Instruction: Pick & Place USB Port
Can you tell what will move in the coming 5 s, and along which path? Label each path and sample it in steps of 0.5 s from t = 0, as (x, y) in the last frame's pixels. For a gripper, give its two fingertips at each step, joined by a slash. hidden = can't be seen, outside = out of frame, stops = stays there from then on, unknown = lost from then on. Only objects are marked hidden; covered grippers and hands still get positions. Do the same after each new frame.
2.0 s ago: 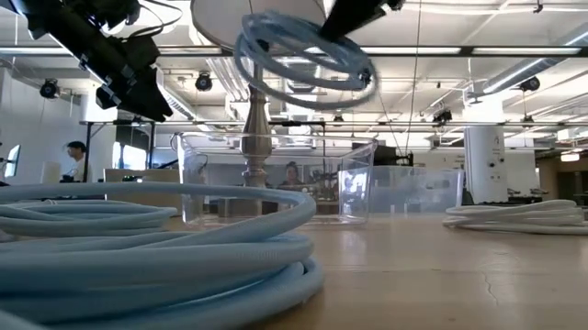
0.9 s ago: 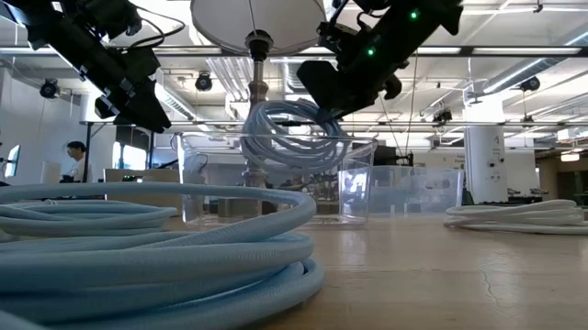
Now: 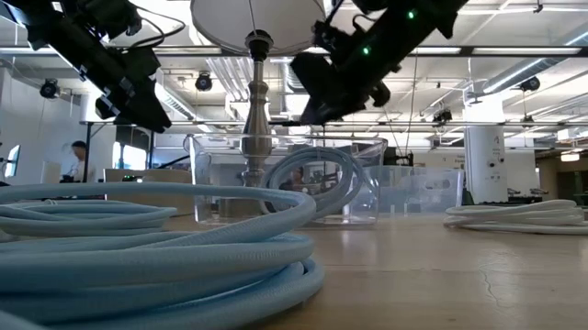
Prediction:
coiled light blue cable: (78, 221) (78, 221) (78, 221) (81, 221) (83, 222) (82, 205) (85, 150) (134, 97) (214, 90) (255, 94) (261, 117)
robot's left gripper: (161, 127)/(168, 122) (149, 133)/(150, 124) (136, 144)/(129, 131) (125, 193)/(116, 188) (118, 230)/(111, 229) (119, 225)/(118, 225) (135, 170)/(135, 169) (172, 83)/(171, 82) (250, 75)/(249, 75) (266, 71)/(267, 72) (268, 104)/(268, 105)
robot's right gripper: (302, 121)/(313, 121) (281, 95)/(292, 99) (284, 102)/(295, 105) (285, 102)/(295, 105) (285, 102)/(295, 105) (285, 103)/(295, 105) (288, 106)/(297, 108) (289, 108)/(298, 110) (287, 107)/(296, 110) (332, 122)/(339, 124) (348, 130)/(355, 134)

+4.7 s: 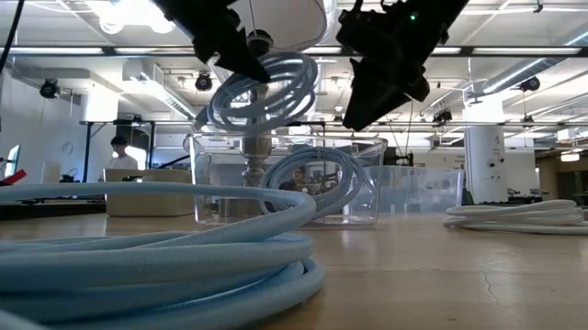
coiled light blue cable: (261, 93) (261, 133) (261, 167) (260, 177) (265, 178) (266, 185) stops
coiled light blue cable: (142, 261) (142, 261) (142, 261) (142, 261) (142, 261) (142, 261) (142, 261) (142, 261) (143, 263) (155, 272) (152, 270)
robot's left gripper: (265, 78)/(266, 78) (269, 122)/(270, 123) (270, 149)/(271, 151) (270, 140)/(272, 147) (279, 118)/(281, 127) (265, 119)/(265, 129) (262, 84)/(255, 80) (214, 95)/(193, 75) (207, 183)/(189, 167) (210, 254)/(191, 247) (202, 216)/(179, 198)
robot's right gripper: (346, 126)/(354, 128) (348, 127)/(354, 131) (334, 110)/(341, 117) (335, 110)/(342, 118) (331, 101)/(338, 111) (336, 102)/(343, 112) (336, 102)/(343, 112) (341, 109)/(347, 119) (339, 113)/(345, 121) (336, 118)/(342, 124) (343, 128)/(348, 134)

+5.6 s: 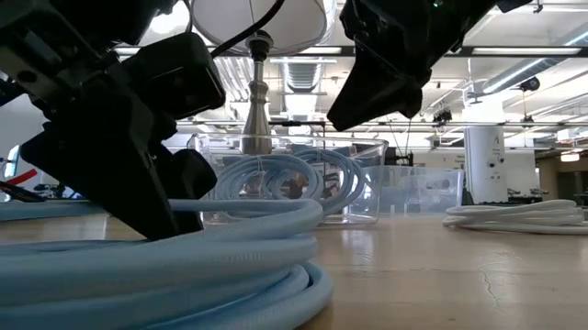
coiled light blue cable: (153, 270) (158, 260) (167, 234) (184, 163) (263, 75) (273, 85) (267, 120) (264, 142) (263, 155) (262, 167) (262, 172)
robot's left gripper: (196, 254)/(170, 244) (228, 250)/(214, 255) (235, 246)/(229, 250) (252, 139)/(249, 137) (259, 26)/(260, 25) (254, 50)/(255, 51) (239, 94)/(242, 94) (253, 107)/(255, 107) (251, 116)/(254, 116) (251, 115)/(260, 114) (268, 93)/(276, 89)
robot's right gripper: (331, 121)/(336, 127) (328, 122)/(333, 128) (328, 122)/(332, 128) (329, 124)/(334, 129) (380, 137)/(378, 143) (383, 138)/(381, 144) (382, 138)/(380, 144) (381, 137)/(379, 143) (377, 139)/(377, 144) (374, 139)/(374, 145) (426, 173)/(426, 176)

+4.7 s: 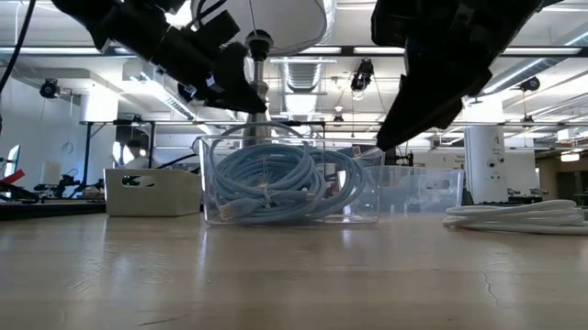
coiled white cable: (520, 217) (520, 218) (519, 218) (516, 218) (514, 218) (511, 218) (509, 218) (508, 218) (510, 215) (512, 213) (459, 133)
robot's left gripper: (254, 109)/(263, 107) (268, 93)/(276, 88) stops
robot's right gripper: (380, 142)/(380, 147) (485, 195)/(486, 194) (494, 214)/(499, 210) (484, 205)/(490, 202) (477, 212)/(484, 210) (470, 222)/(476, 220) (476, 216)/(483, 214) (476, 222)/(484, 220) (474, 233)/(481, 231) (476, 224)/(476, 224) (422, 100)/(423, 100)

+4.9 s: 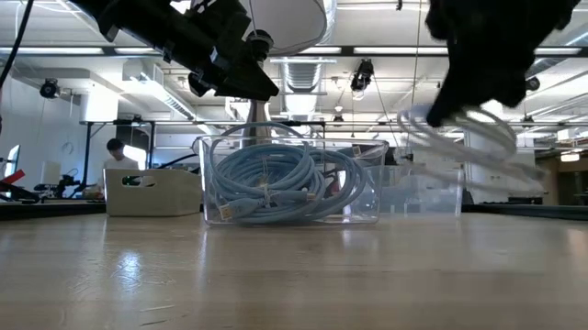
coiled white cable: (467, 148) (430, 70) (422, 113) (409, 144) (397, 158) (386, 165) (389, 175) (392, 183) (397, 190) (401, 195) (401, 195)
robot's left gripper: (267, 95)/(275, 90) (267, 96)/(275, 90) (266, 96)/(275, 90) (265, 99)/(273, 93) (264, 100)/(273, 94) (264, 100)/(272, 95) (263, 101)/(272, 96) (263, 101)/(272, 96) (264, 101)/(272, 96) (263, 97)/(271, 92) (189, 57)/(175, 40)
robot's right gripper: (428, 127)/(429, 127) (406, 43)/(406, 43) (388, 97)/(388, 97) (374, 140)/(375, 140) (369, 145)/(370, 144) (364, 130)/(366, 130) (374, 147)/(375, 147) (375, 151)/(377, 151) (373, 158)/(379, 158) (361, 136)/(372, 137) (358, 87)/(367, 91)

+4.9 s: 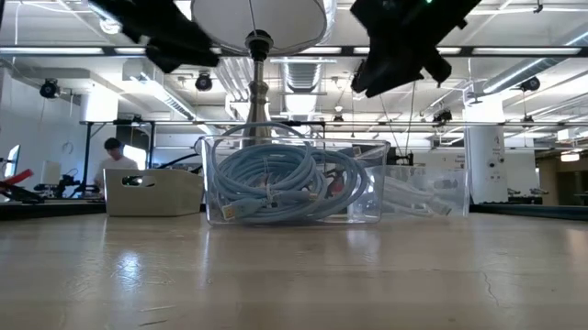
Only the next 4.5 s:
coiled white cable: hidden hidden hidden hidden hidden (44, 64) (185, 64) (266, 74) (285, 75) (293, 63)
robot's left gripper: (221, 60)/(215, 46) (12, 120)/outside outside outside outside (71, 77)/(68, 76) (191, 55)/(190, 55) (248, 40)/(248, 41) (264, 40)/(265, 41) (264, 40)/(265, 41)
robot's right gripper: (357, 91)/(366, 95) (358, 75)/(367, 82) (359, 77)/(367, 83) (359, 78)/(367, 84) (359, 78)/(366, 83) (342, 56)/(348, 63) (320, 9)/(325, 26) outside/(324, 21) (319, 6)/(324, 24) (320, 8)/(324, 26)

